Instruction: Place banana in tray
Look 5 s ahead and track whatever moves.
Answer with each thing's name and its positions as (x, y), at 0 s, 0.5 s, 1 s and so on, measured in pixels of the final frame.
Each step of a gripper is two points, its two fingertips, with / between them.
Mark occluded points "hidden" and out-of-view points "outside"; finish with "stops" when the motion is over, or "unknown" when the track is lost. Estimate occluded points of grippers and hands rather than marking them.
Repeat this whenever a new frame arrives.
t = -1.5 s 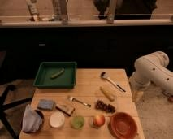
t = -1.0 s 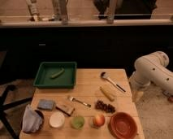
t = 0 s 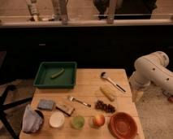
robot's right gripper: (134, 101)/(129, 82) (134, 101)/(129, 82) (134, 101)/(129, 82) (131, 100)/(127, 81) (129, 101)/(127, 82) (125, 102)/(124, 85) (121, 101)/(121, 85) (119, 99)/(119, 84) (117, 100)/(118, 85) (114, 101)/(115, 86) (111, 100)/(113, 86)

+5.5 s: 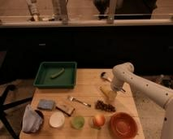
yellow banana: (107, 94) (107, 94) (107, 94) (107, 94) (107, 93) (108, 91) (110, 90) (109, 90) (105, 88) (97, 86) (90, 82)
robot's right gripper: (110, 101)/(112, 87) (110, 102)/(112, 89) (110, 103)/(112, 89) (110, 100)/(111, 92) (112, 94)/(112, 94) (117, 92)/(117, 91) (116, 91)/(116, 90) (115, 91)/(115, 90) (110, 90)/(110, 89) (102, 87)/(102, 86) (95, 84)/(95, 83)

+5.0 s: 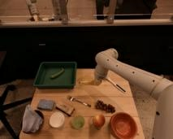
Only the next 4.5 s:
yellow banana: (90, 82) (83, 81) (79, 81) (76, 80) (70, 79) (64, 78) (61, 76) (60, 75) stops
robot's right gripper: (95, 84)/(95, 83) (88, 82)/(88, 81) (81, 81)/(81, 80) (81, 81)/(81, 80) (78, 81)/(78, 80) (70, 79)/(70, 78) (67, 77)/(66, 76) (65, 76)/(65, 75) (65, 78)/(65, 74) (65, 82)/(64, 70)

